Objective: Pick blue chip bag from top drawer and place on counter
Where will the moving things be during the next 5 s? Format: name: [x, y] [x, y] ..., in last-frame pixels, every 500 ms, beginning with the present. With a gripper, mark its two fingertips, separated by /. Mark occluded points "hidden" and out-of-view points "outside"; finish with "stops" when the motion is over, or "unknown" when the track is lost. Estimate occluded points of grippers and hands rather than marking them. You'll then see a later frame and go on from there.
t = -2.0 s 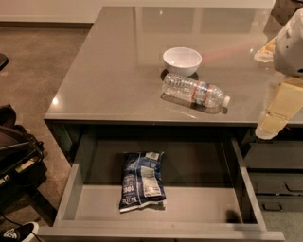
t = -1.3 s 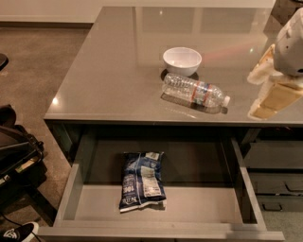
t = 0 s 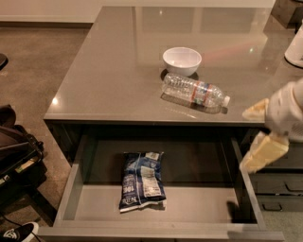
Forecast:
robot gripper: [243, 115]/[242, 168] [232, 125]/[229, 178] [221, 135]/[215, 188] [210, 139]/[198, 193] [198, 144]/[181, 198] [189, 148]/[167, 203] [176, 154]/[151, 207] [165, 150]/[140, 204] [158, 148]/[134, 203] [154, 148]/[130, 204] [148, 153]/[130, 196]

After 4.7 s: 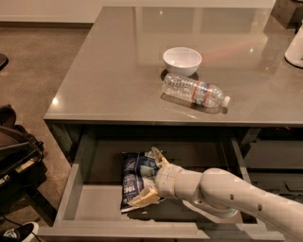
blue chip bag: [143, 181] [143, 175] [146, 166] [144, 167] [147, 172] [152, 170] [161, 153] [167, 128] [162, 108] [151, 90] [140, 72]
robot gripper: [153, 148]/[129, 204] [146, 155]/[131, 192] [139, 164]/[134, 178] [138, 166]/[135, 174] [139, 170]/[138, 174] [144, 164]/[143, 168] [155, 142]/[154, 147] [159, 110]/[158, 115] [154, 87]/[152, 92] [144, 68]/[142, 74] [134, 49]/[132, 55]

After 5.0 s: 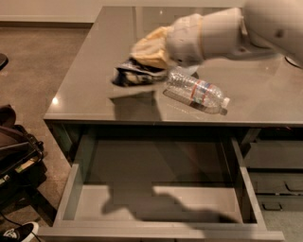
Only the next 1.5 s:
blue chip bag: [140, 72] [108, 75] [100, 76] [104, 91]
robot gripper: [134, 49]/[132, 55] [101, 52]/[100, 58] [92, 54]/[91, 59] [92, 50]/[91, 69]

